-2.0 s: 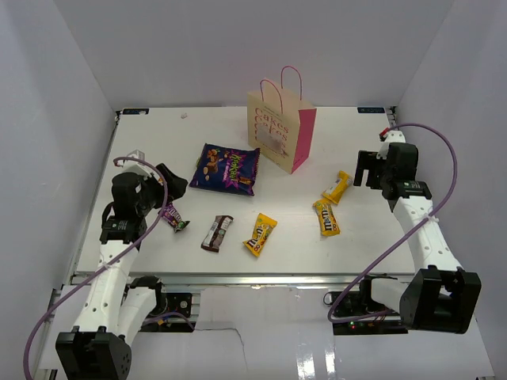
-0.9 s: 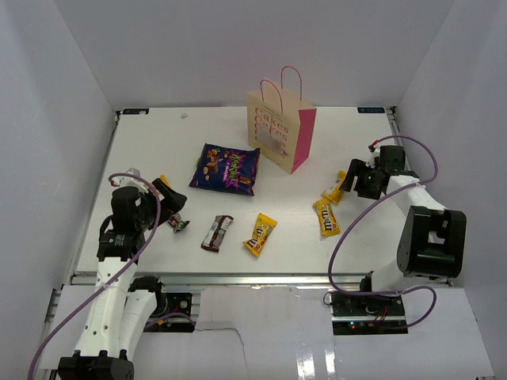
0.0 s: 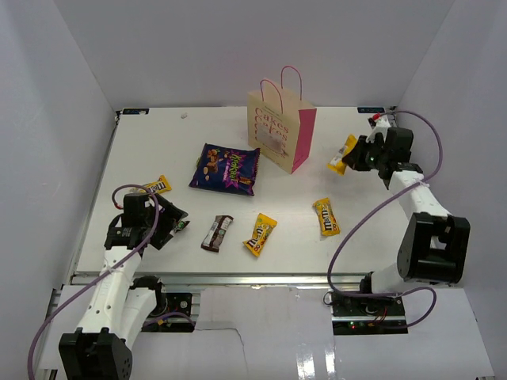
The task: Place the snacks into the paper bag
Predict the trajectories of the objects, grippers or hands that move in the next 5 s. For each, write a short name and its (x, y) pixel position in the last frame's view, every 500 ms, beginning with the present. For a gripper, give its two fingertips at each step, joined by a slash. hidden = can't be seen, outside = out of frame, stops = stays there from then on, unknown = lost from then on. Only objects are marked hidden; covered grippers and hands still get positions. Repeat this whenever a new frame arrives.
yellow candy packet: (343, 154) (295, 89) (283, 77) (296, 57) (295, 71) hidden hidden hidden hidden hidden hidden
large dark blue snack bag: (226, 169) (226, 169) (226, 169) (226, 169) (226, 169) (226, 169) (226, 169) (226, 169) (226, 170) (229, 184) (229, 192)
robot's left gripper: (172, 234)/(186, 214) (170, 236)/(184, 215) (170, 236)/(184, 215) (171, 236)/(185, 215) (173, 236)/(187, 215) (180, 216)/(194, 197) (190, 170)/(209, 164) (201, 157)/(219, 155) (210, 163)/(213, 163) (212, 186)/(213, 186) (213, 190)/(214, 190)
robot's right gripper: (343, 160)/(343, 160) (292, 80)/(292, 80) (290, 86)/(290, 86) (297, 65)/(298, 65) (298, 79)/(298, 79) (296, 97)/(305, 90) (302, 145)/(314, 124) (298, 213)/(302, 192) (281, 203)/(292, 191) (250, 177)/(268, 174) (235, 177)/(253, 175)

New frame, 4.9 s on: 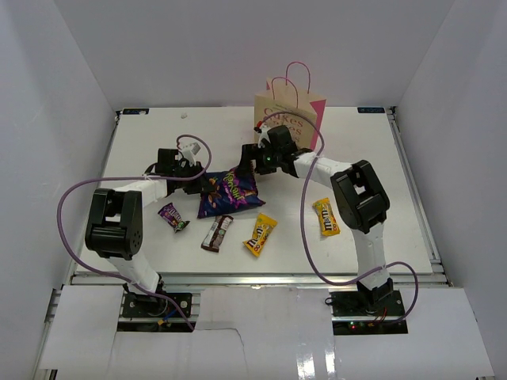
large dark blue snack bag: (230, 192) (229, 194) (232, 188) (240, 174) (252, 106) (272, 55) (293, 36) (302, 39) (302, 62) (301, 79) (301, 95)
robot's left gripper: (212, 190)/(214, 190) (211, 191)/(215, 190) (189, 177)/(208, 171) (183, 185)/(202, 179) (183, 188)/(201, 182) (183, 190)/(202, 184) (184, 191)/(202, 185) (186, 197)/(204, 190) stops
robot's right gripper: (236, 173)/(254, 171) (239, 183)/(243, 182) (238, 179)/(239, 179) (240, 159)/(241, 157) (246, 110)/(247, 109) (274, 17)/(276, 15) (296, 12)/(299, 10) (305, 15)/(307, 13) (307, 44)/(309, 43) (301, 62)/(302, 60) (300, 82)/(301, 80)

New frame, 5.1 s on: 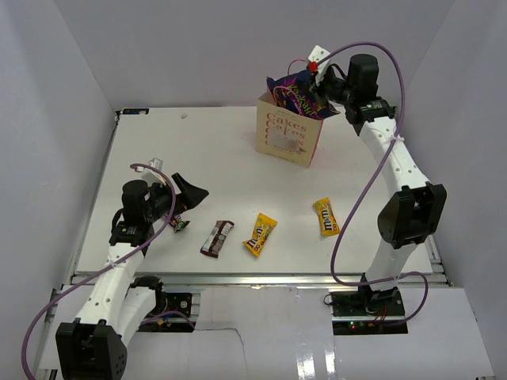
large dark blue snack bag: (301, 97) (295, 112) hidden hidden hidden hidden hidden hidden hidden hidden hidden
yellow M&M's packet: (326, 217) (326, 217) (326, 217) (326, 217) (326, 215) (327, 177) (308, 119) hidden hidden hidden hidden
yellow M&M's packet: (260, 234) (260, 234) (260, 234) (260, 234) (260, 234) (260, 234) (260, 234) (260, 234) (261, 233) (288, 150) (302, 76)
robot's left gripper: (190, 198)/(207, 192) (191, 199)/(208, 193) (190, 209)/(206, 199) (196, 222)/(213, 212) (212, 225)/(232, 217) (226, 232)/(248, 229) (239, 233)/(262, 234) (248, 232)/(266, 233) (261, 229)/(266, 230) (279, 159)/(285, 162) (294, 70)/(300, 75)
robot's right gripper: (299, 85)/(300, 83) (290, 99)/(295, 91) (293, 86)/(312, 61) (318, 209)/(338, 198) (323, 217)/(334, 214) (328, 185)/(329, 184) (309, 90)/(309, 90) (293, 103)/(306, 92) (320, 171)/(331, 159) (332, 194)/(345, 183) (330, 200)/(343, 190)

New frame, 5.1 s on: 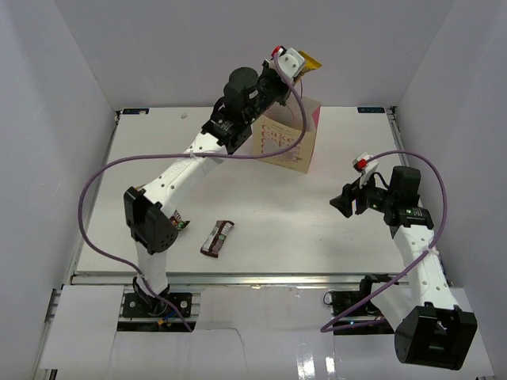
yellow M&M's packet: (303, 70) (299, 73) (298, 129) (296, 129) (295, 129) (295, 129) hidden (295, 129) stops
brown snack bar: (217, 239) (217, 239) (217, 239) (217, 239) (217, 239) (223, 240) (244, 190) (287, 85) (290, 82) (278, 105) (272, 119)
robot's left gripper: (294, 67)/(299, 72) (290, 70)/(297, 76) (273, 67)/(297, 84) (199, 148)/(226, 149) (171, 221)/(190, 205) (163, 232)/(181, 214) (172, 234)/(190, 216) (186, 229)/(207, 214) (189, 229)/(211, 215) (168, 220)/(186, 200) (168, 224)/(179, 214)
robot's right gripper: (330, 201)/(343, 190) (329, 205)/(341, 194) (320, 210)/(328, 198) (273, 254)/(257, 229) (226, 244)/(207, 230) (219, 244)/(213, 239) (239, 225)/(238, 224) (288, 77)/(289, 76) (289, 78)/(291, 76) (308, 100)/(320, 90) (316, 186)/(326, 175)

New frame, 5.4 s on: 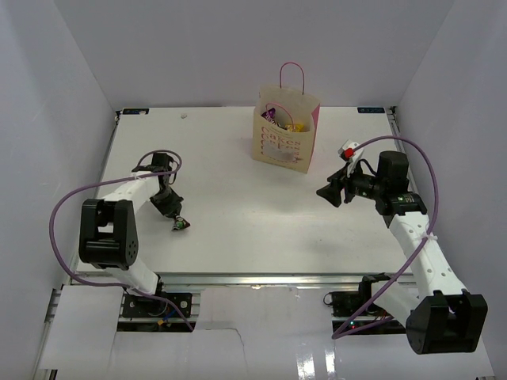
small purple candy packet: (175, 217) (213, 125) (267, 83) (287, 118) (284, 121) stops
yellow M&M's packet: hidden (151, 189) (151, 189) (151, 189) (151, 189) (151, 189) (151, 191) (172, 156) (212, 108) (268, 74) (282, 105)
robot's left gripper: (176, 216)/(177, 215) (215, 107)/(216, 107) (273, 70)/(275, 70) (261, 75)/(278, 76) (137, 168)/(155, 151) (147, 201)/(147, 182) (153, 202)/(151, 187) (153, 181)/(153, 177) (229, 89)/(232, 87) (270, 76)/(273, 76) (267, 80)/(282, 81)
robot's right gripper: (317, 191)/(327, 179) (318, 190)/(328, 179) (319, 196)/(329, 184) (319, 198)/(329, 186) (321, 200)/(331, 188) (320, 200)/(331, 189) (322, 200)/(333, 189) (321, 201)/(332, 189) (322, 199)/(332, 188) (322, 200)/(333, 187) (322, 201)/(337, 185)

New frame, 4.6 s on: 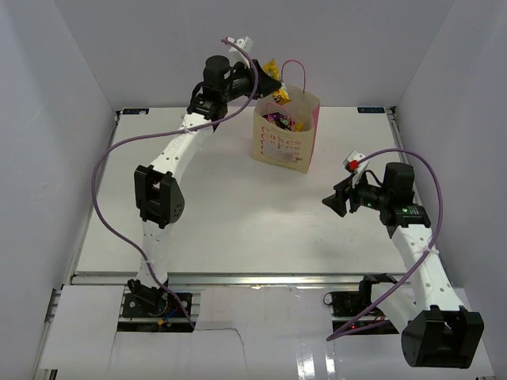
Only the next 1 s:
yellow M&M's packet: (276, 82) (284, 114) (287, 123)
robot's left gripper: (276, 82)/(279, 83) (252, 81)/(272, 83) (177, 161)/(204, 164)
robot's right gripper: (322, 200)/(333, 187) (324, 198)/(341, 181) (350, 177)/(377, 171)

